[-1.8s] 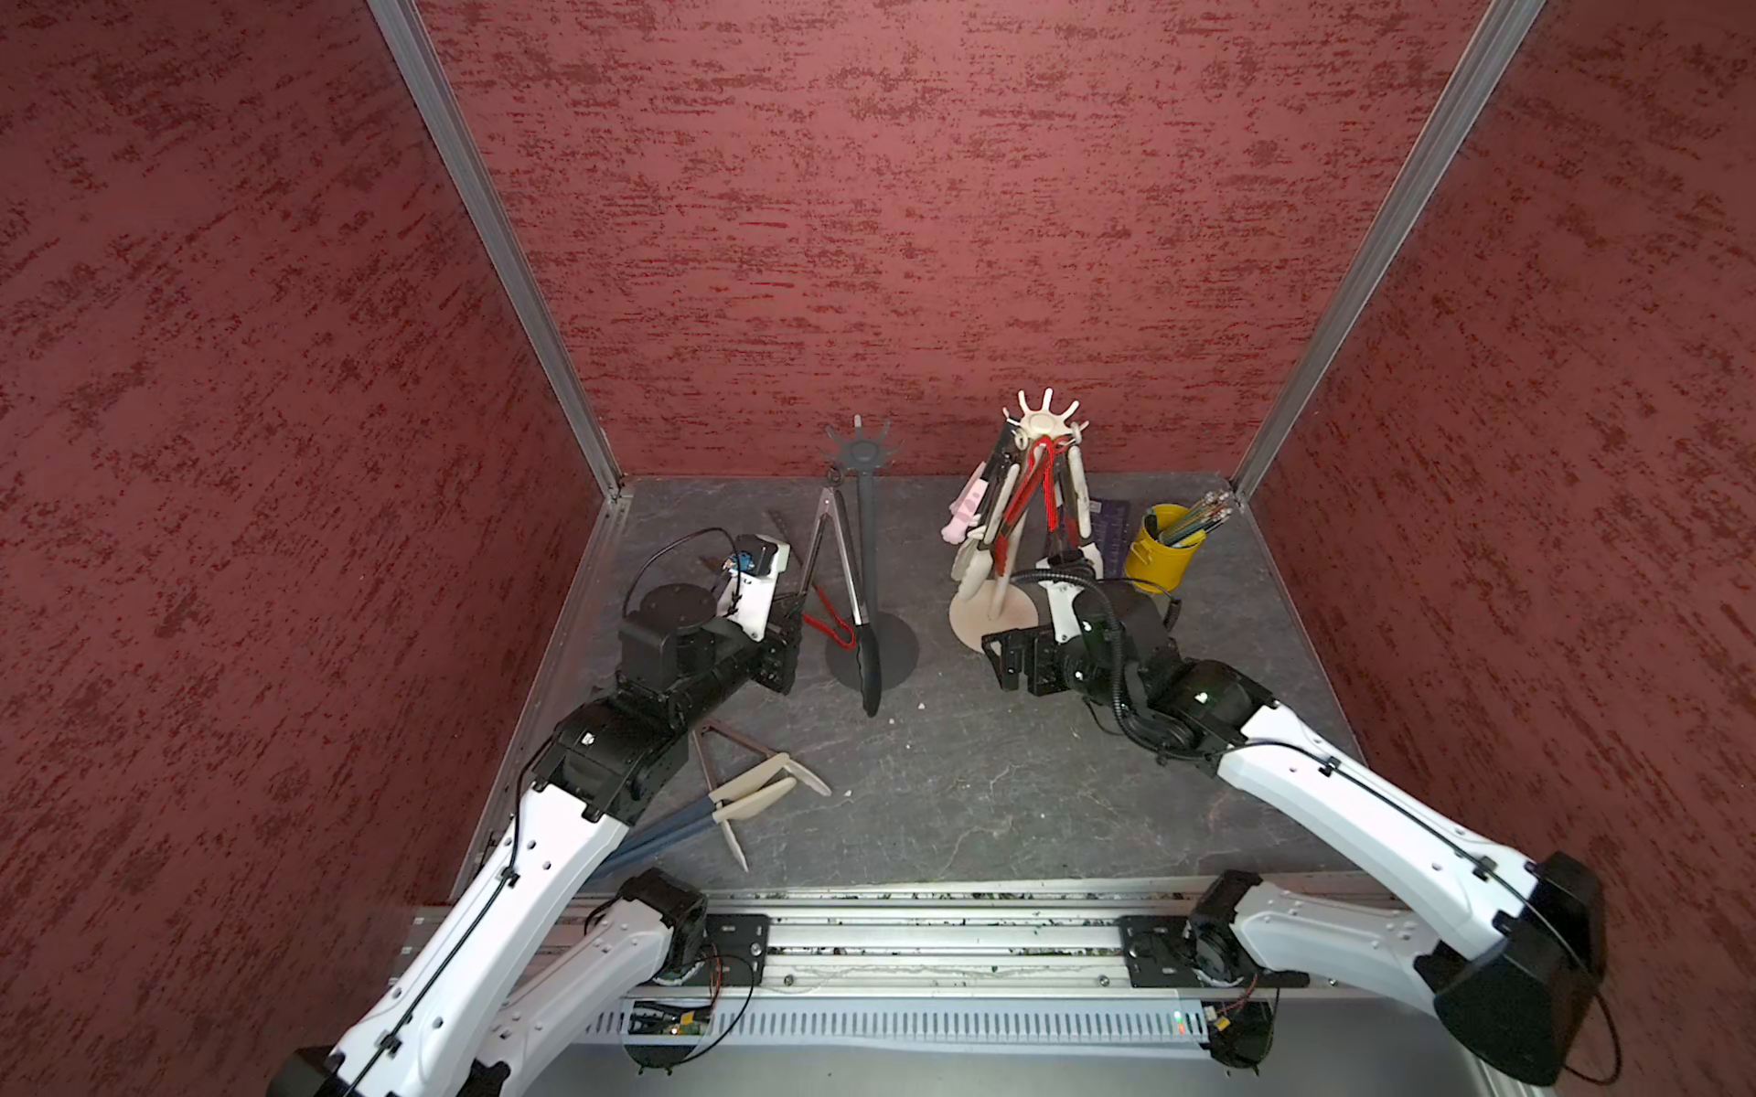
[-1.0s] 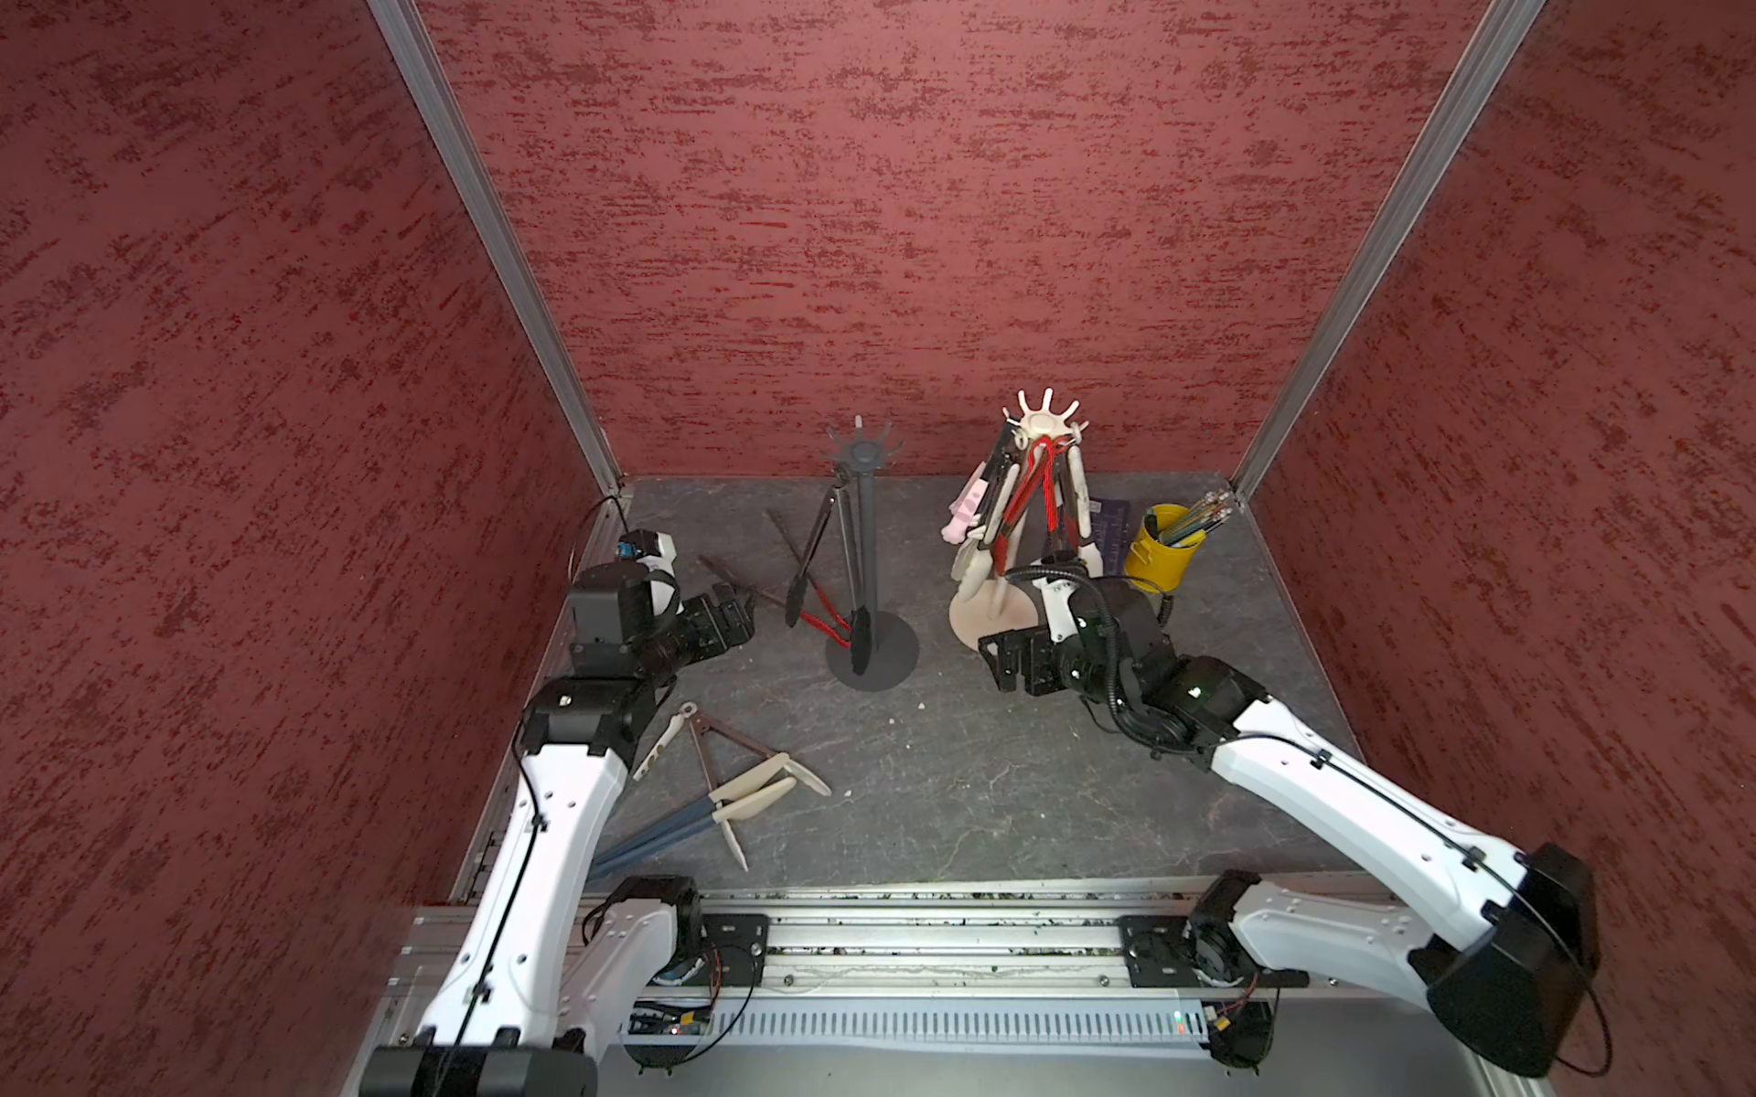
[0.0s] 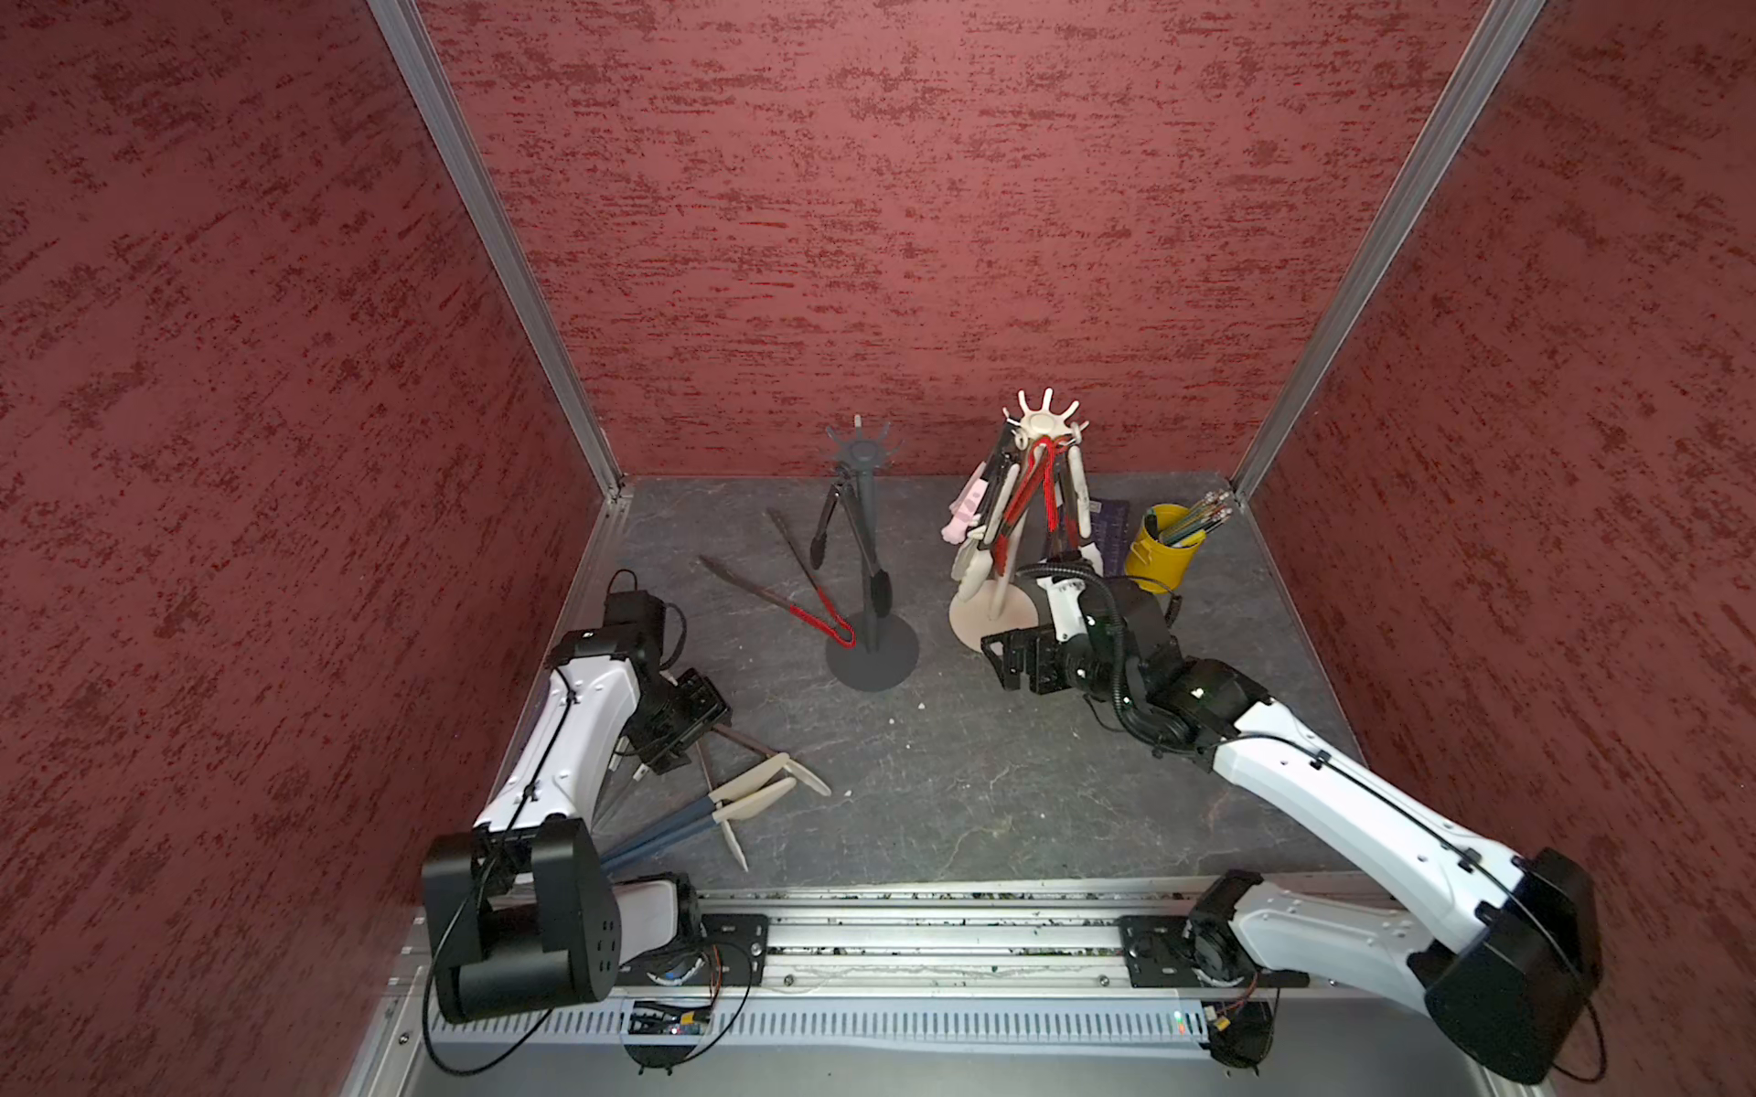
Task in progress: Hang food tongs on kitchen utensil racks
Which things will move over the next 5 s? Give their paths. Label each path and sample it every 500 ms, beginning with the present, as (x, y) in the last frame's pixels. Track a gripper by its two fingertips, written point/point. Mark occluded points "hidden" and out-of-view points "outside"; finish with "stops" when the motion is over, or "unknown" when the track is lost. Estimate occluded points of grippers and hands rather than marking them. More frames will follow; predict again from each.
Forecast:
cream-tipped steel tongs: (738, 773) (738, 773) (738, 771) (738, 705) (733, 657) (726, 618) (719, 600) (741, 598) (848, 646) (858, 621) (868, 599)
blue tongs with cream tips: (689, 820) (689, 820) (691, 820) (700, 762) (693, 716) (692, 715) (705, 814) (722, 842) stops
robot's left gripper: (690, 758)/(728, 724) (696, 764)/(718, 746) (704, 760)/(713, 753) (705, 695)/(712, 691) (692, 643)/(699, 640) (681, 601)/(688, 599) (685, 587)/(692, 585) (684, 544)/(693, 544) (826, 605)/(834, 610) (831, 584)/(839, 587) (846, 553)/(854, 556)

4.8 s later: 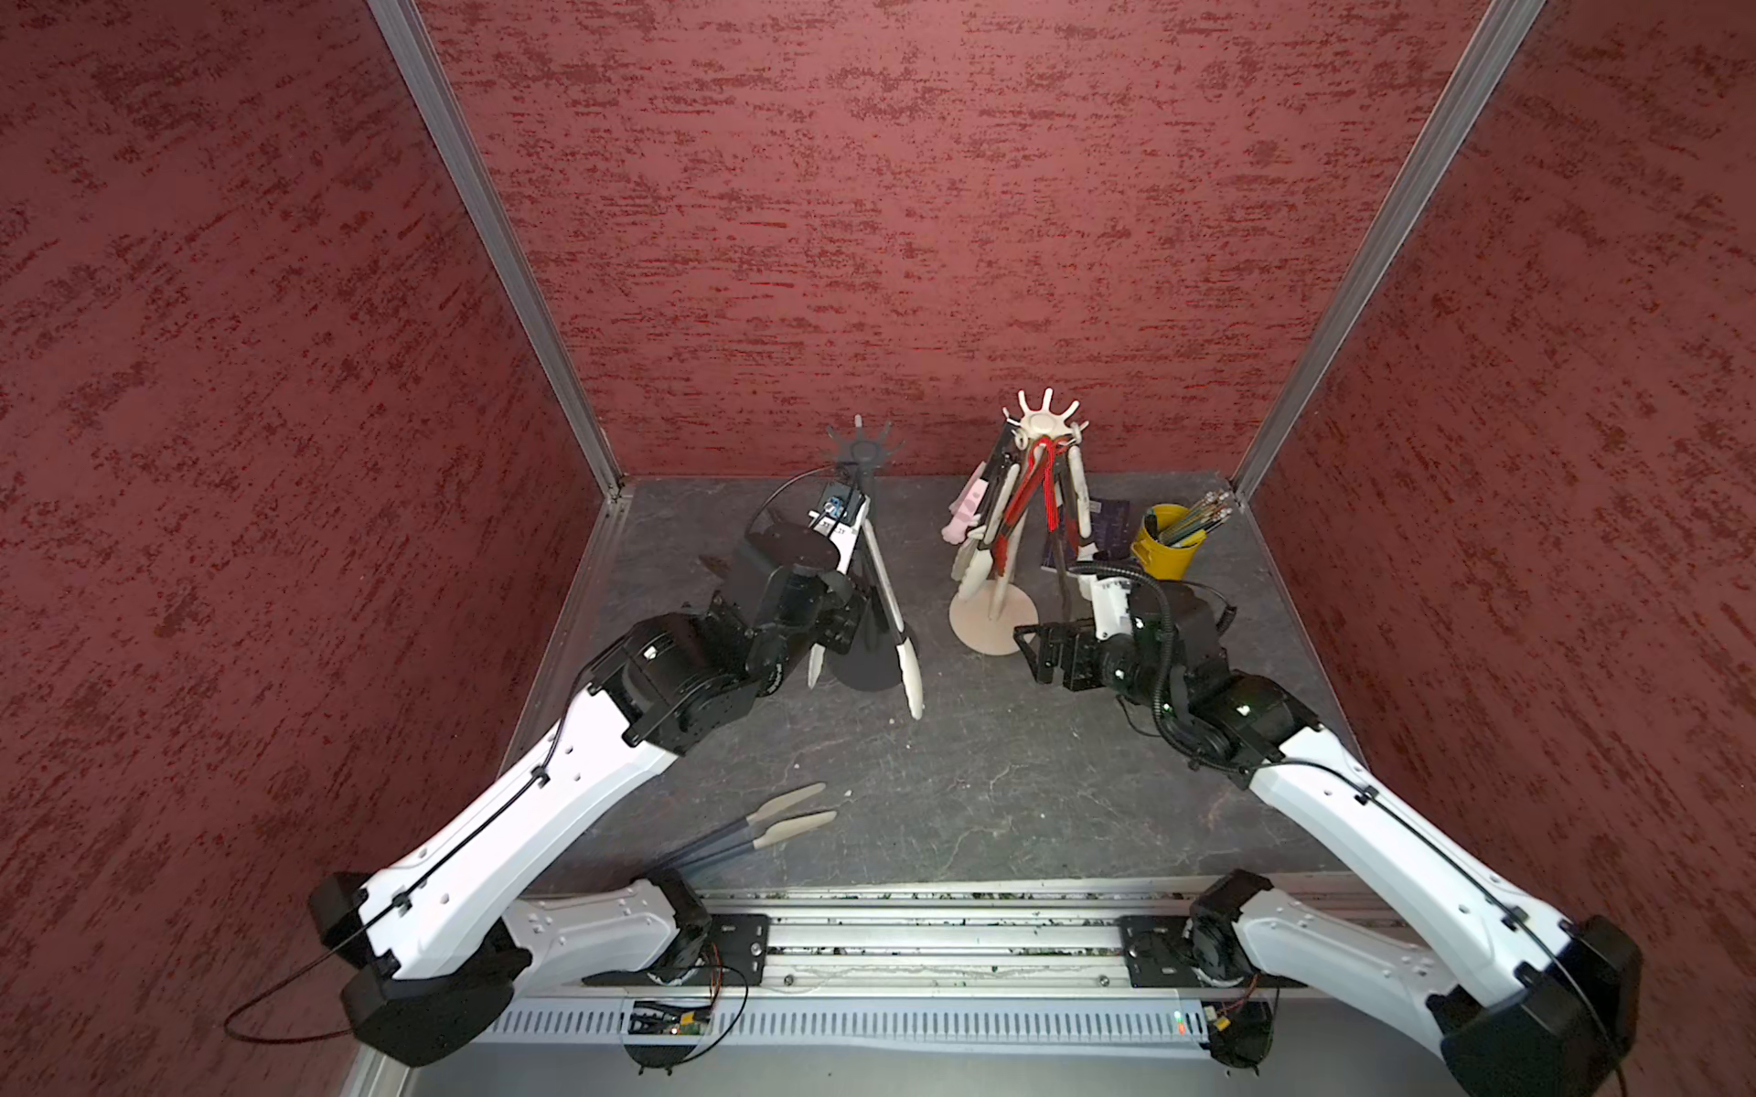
cream-tipped steel tongs: (864, 606) (871, 590) (875, 577) (873, 568) (867, 568) (868, 562) stops
robot's left gripper: (841, 561)/(849, 564) (844, 542)/(852, 545) (850, 539)/(857, 543) (848, 529)/(856, 532) (842, 531)/(850, 534) (806, 506)/(866, 523) (698, 604)/(776, 576) (721, 817)/(777, 752) (752, 832)/(776, 762) (740, 824)/(748, 774) (741, 832)/(748, 787)
robot's right gripper: (1017, 632)/(1077, 627) (1017, 636)/(1077, 631) (1018, 638)/(1079, 633) (1021, 638)/(1081, 633) (1022, 639)/(1082, 634) (1020, 638)/(1080, 632) (1004, 652)/(1058, 644) (1000, 657)/(1054, 647) stops

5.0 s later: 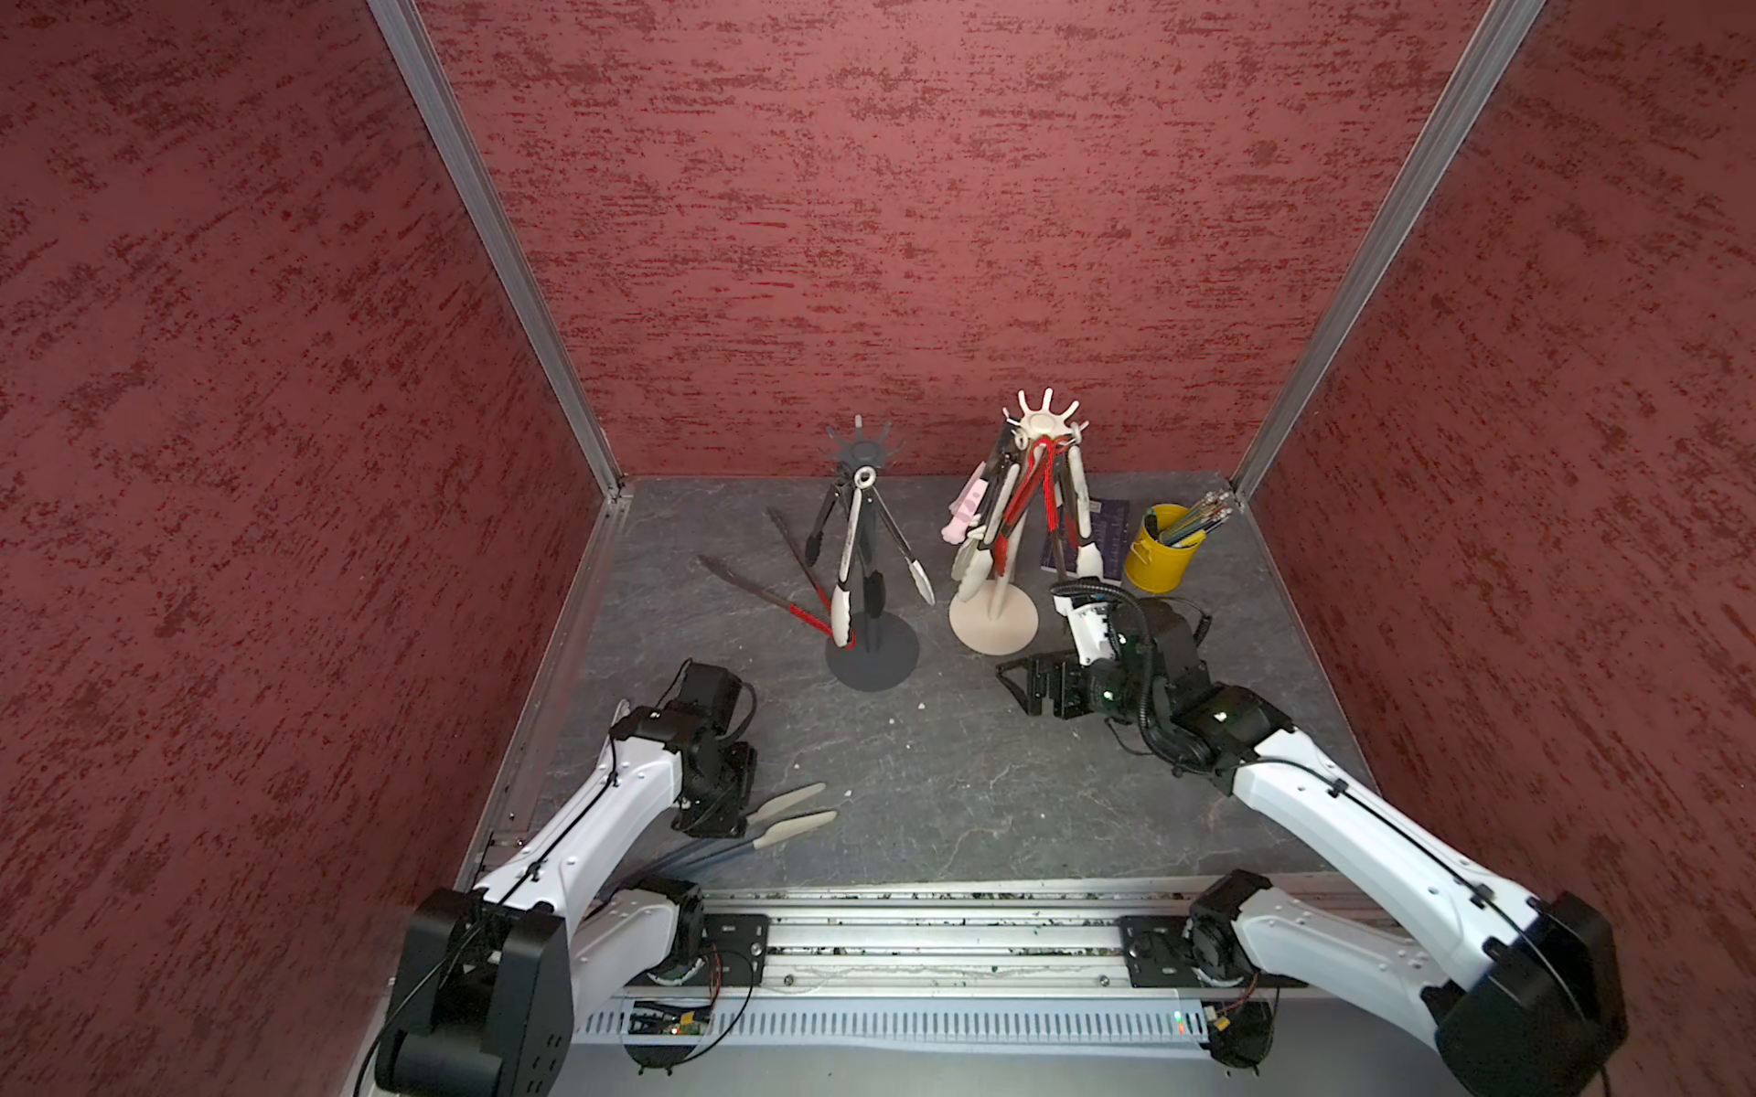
blue tongs with cream tips: (722, 842) (711, 815) (695, 720) (702, 649) (725, 594) (747, 538) (787, 504) (808, 508) (820, 524) (820, 535) (796, 543)
robot's left gripper: (741, 832)/(748, 787) (746, 813)/(748, 804) (735, 736)/(737, 731) (739, 629)/(745, 626) (728, 591)/(734, 592) (764, 571)/(767, 574) (803, 537)/(804, 540) (820, 552)/(821, 555) (825, 563)/(826, 566) (822, 574)/(823, 578) (801, 582)/(802, 586)

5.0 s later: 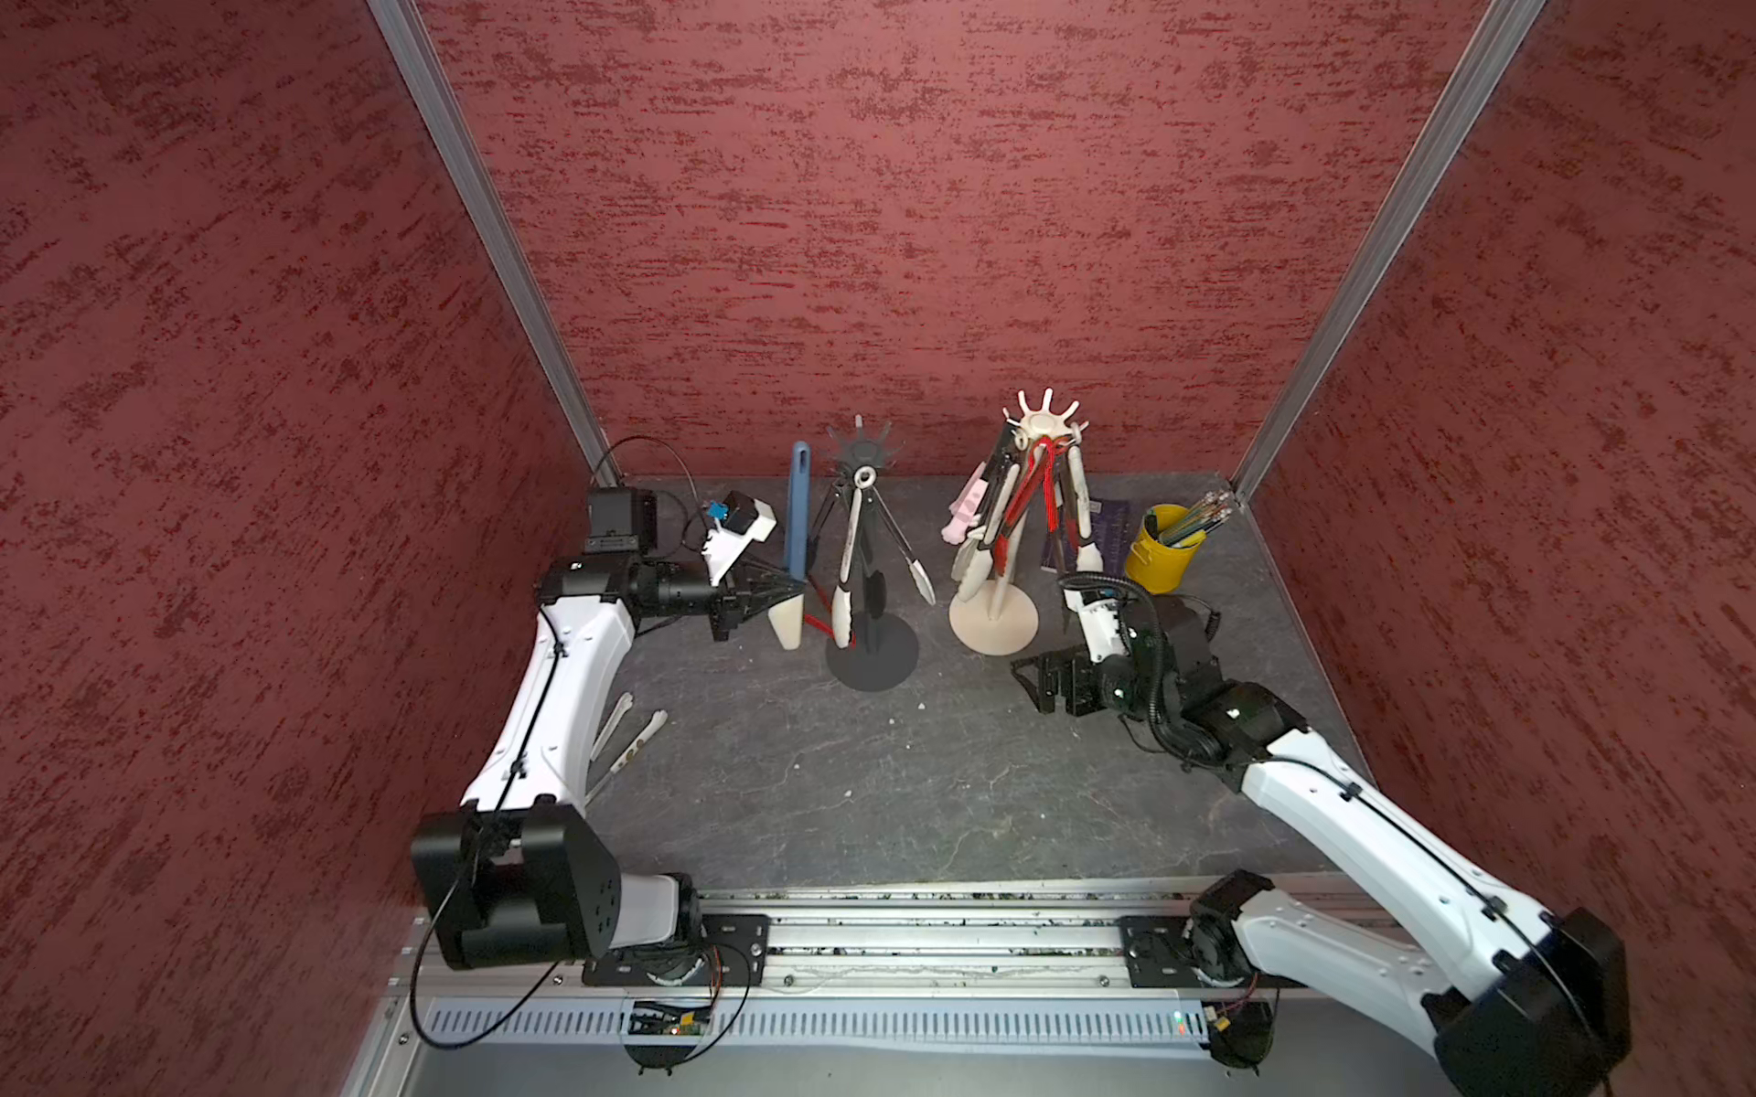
blue tongs with cream tips: (796, 543) (787, 501) (812, 494) (812, 491) (823, 488) (825, 512) stops
robot's left gripper: (801, 582)/(802, 586) (803, 541)/(804, 545) (818, 534)/(819, 538) (820, 531)/(821, 534) (830, 528)/(830, 531) (834, 550)/(835, 553) (820, 555)/(828, 575) (732, 524)/(766, 558) (673, 557)/(721, 549) (736, 604)/(776, 576) (753, 614)/(780, 590)

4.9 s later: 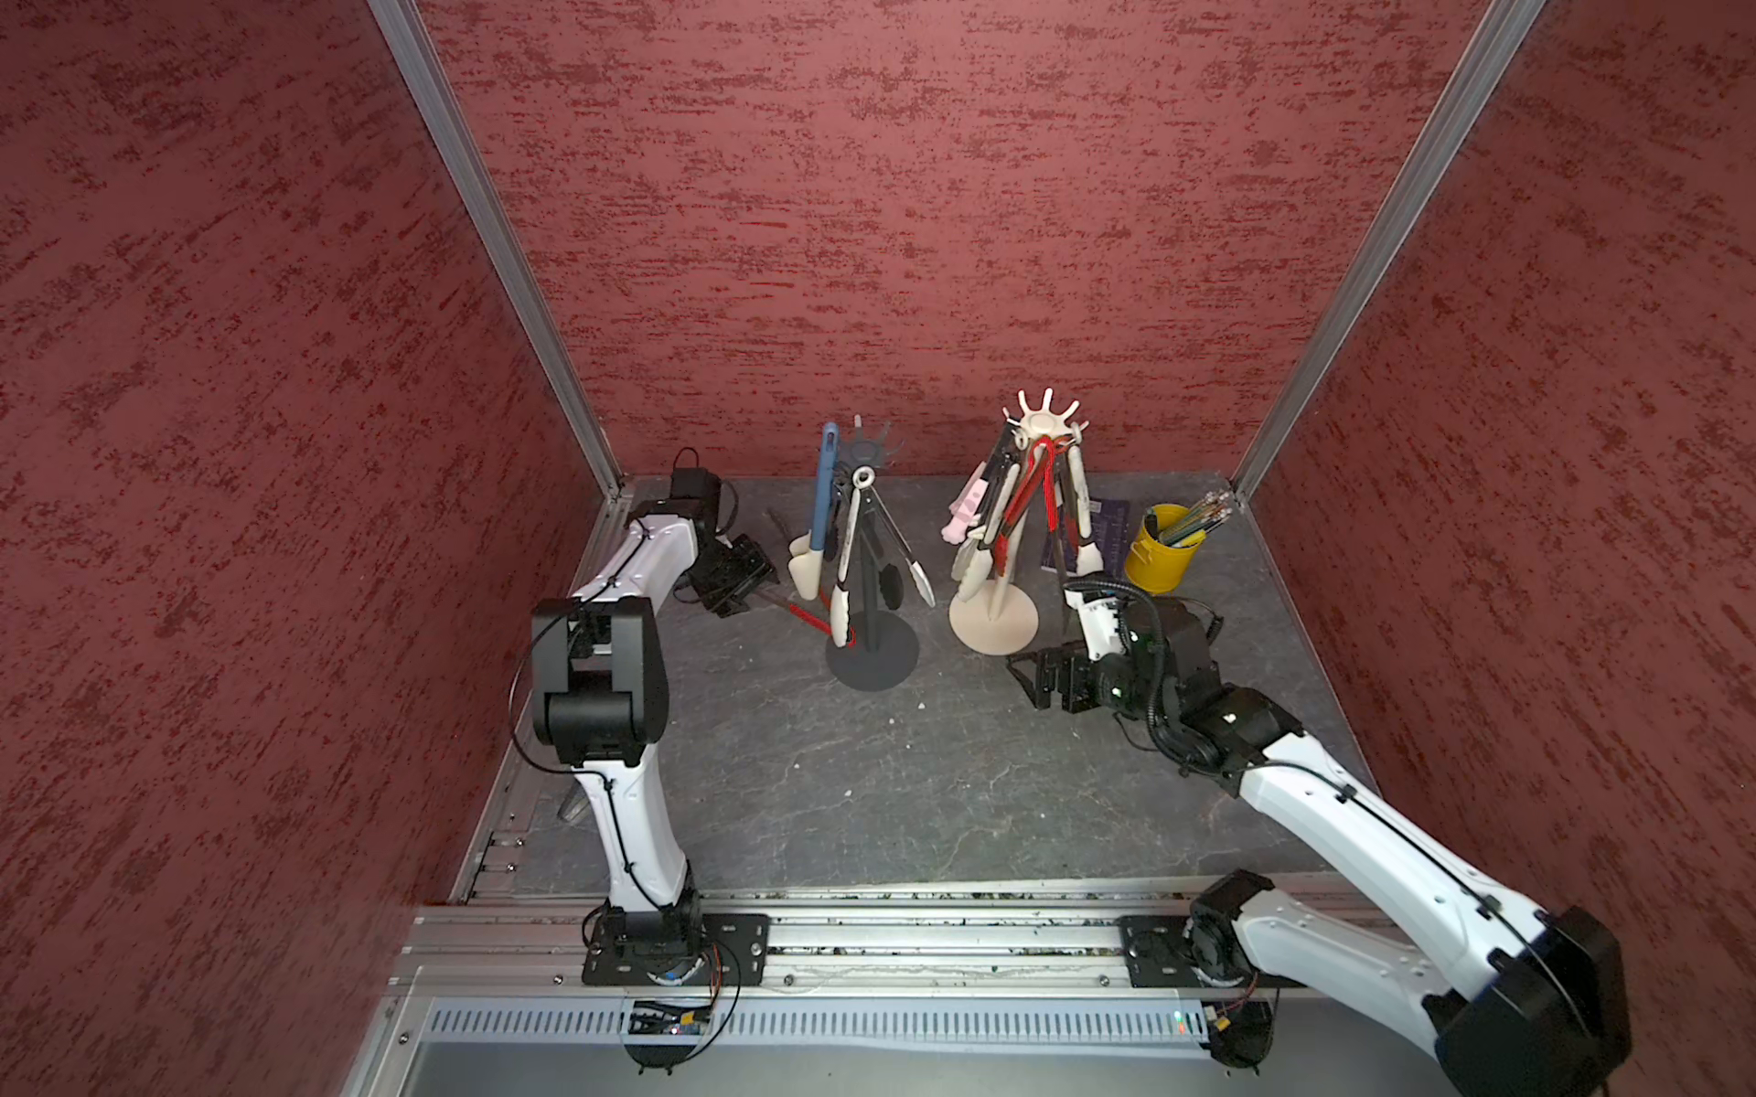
red-handled steel tongs: (790, 587) (790, 587) (784, 599) (782, 653) (823, 717) (858, 735) stops
robot's left gripper: (749, 605)/(778, 581) (756, 616)/(781, 589) (770, 608)/(776, 600) (754, 673)/(755, 670) (822, 756)/(822, 752) (855, 779)/(860, 719) (752, 810)/(766, 736) (808, 675)/(882, 698) (907, 732)/(921, 809) (880, 757)/(882, 816) (884, 751)/(884, 787)
robot's right gripper: (1008, 661)/(1063, 650) (1013, 673)/(1067, 663) (1016, 680)/(1068, 671) (1016, 672)/(1069, 659) (1006, 654)/(1056, 637) (1005, 654)/(1055, 635) (1007, 653)/(1057, 635) (1014, 650)/(1067, 632) (1040, 640)/(1097, 626) stops

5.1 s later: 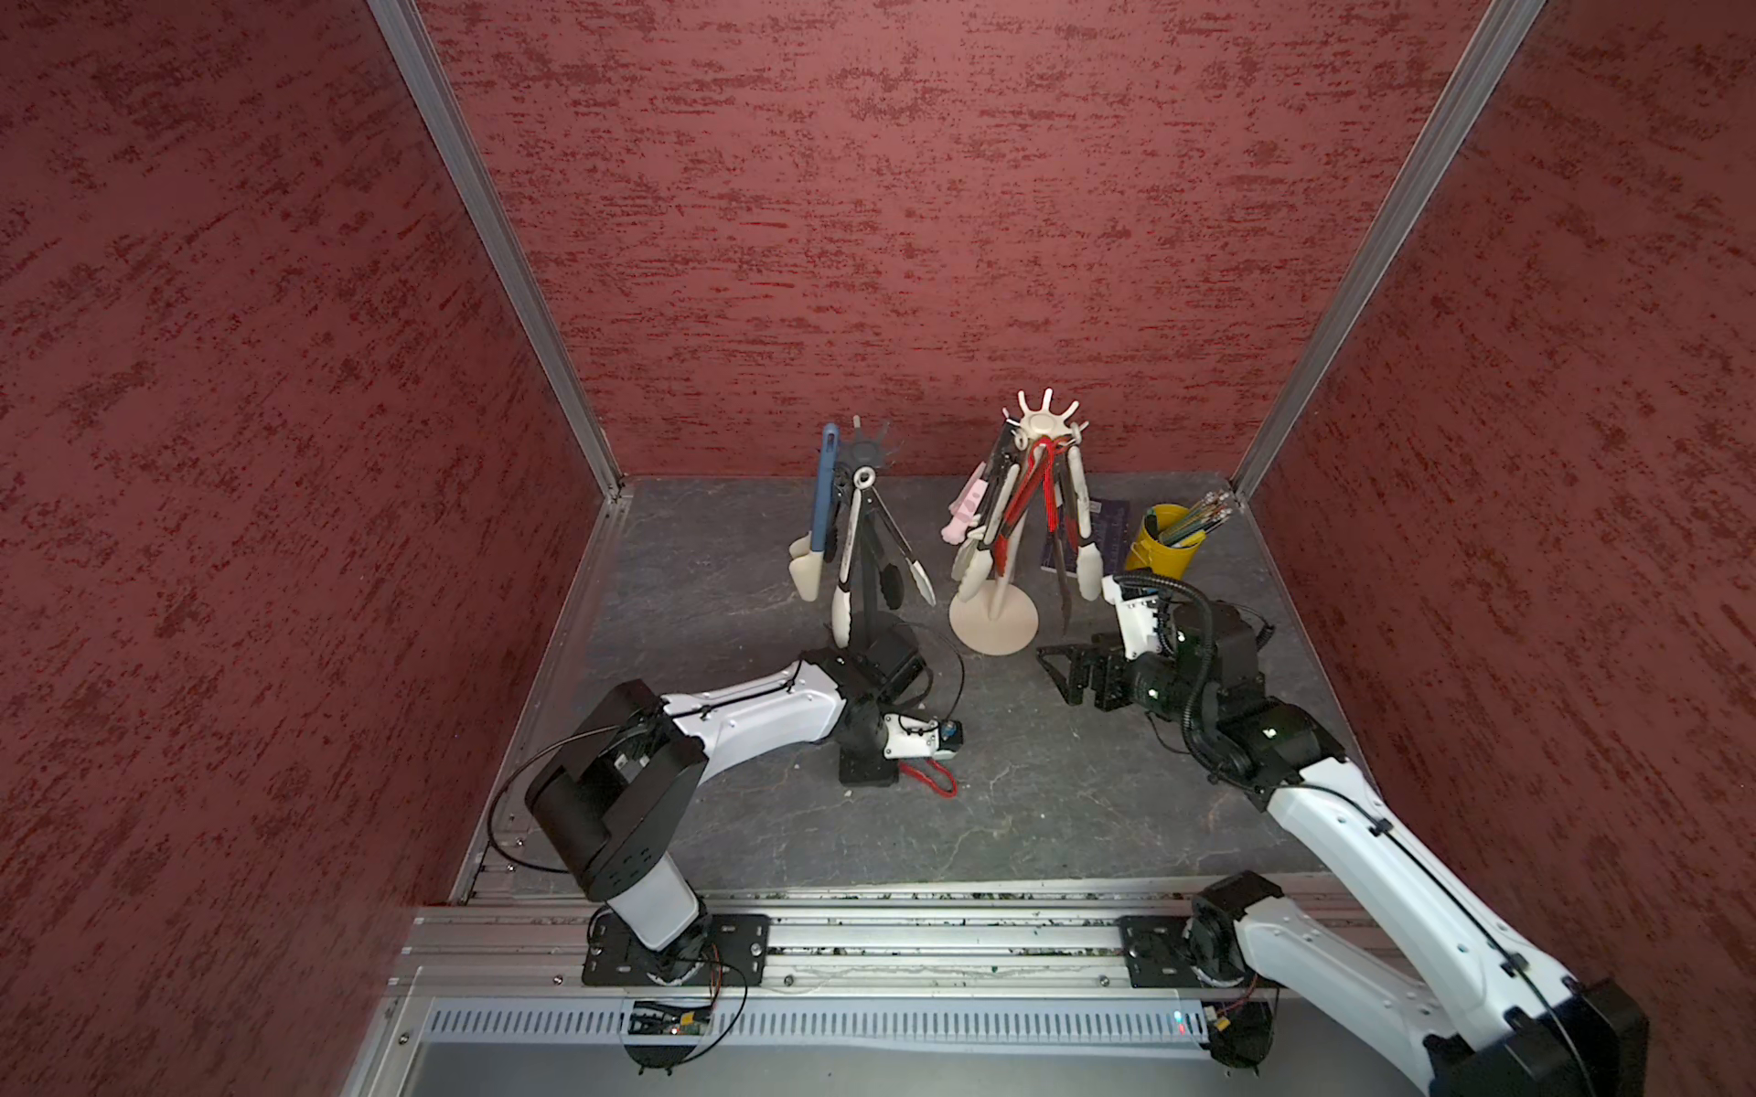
red-handled steel tongs: (867, 732) (848, 768) (901, 721) (955, 671) (1001, 636) (1033, 645) (1042, 642) (1044, 635) (1029, 623) (1006, 584) (988, 550)
robot's left gripper: (886, 753)/(886, 786) (898, 772)/(898, 776) (939, 756)/(940, 759) (998, 665)/(999, 668) (1026, 606)/(1025, 608) (1064, 613)/(1063, 615) (1054, 592)/(1053, 594) (1068, 605)/(1067, 607) (1060, 570)/(1058, 577) (983, 529)/(1002, 580) (901, 534)/(948, 581)
robot's right gripper: (1039, 653)/(1092, 640) (1040, 652)/(1094, 641) (1051, 621)/(1105, 611) (1124, 521)/(1163, 510) (1084, 583)/(1093, 559) (1057, 594)/(1062, 563) (1065, 614)/(1070, 580) (1044, 595)/(1050, 571) (1026, 567)/(1026, 564) (1009, 522)/(1009, 520) (988, 502)/(989, 500)

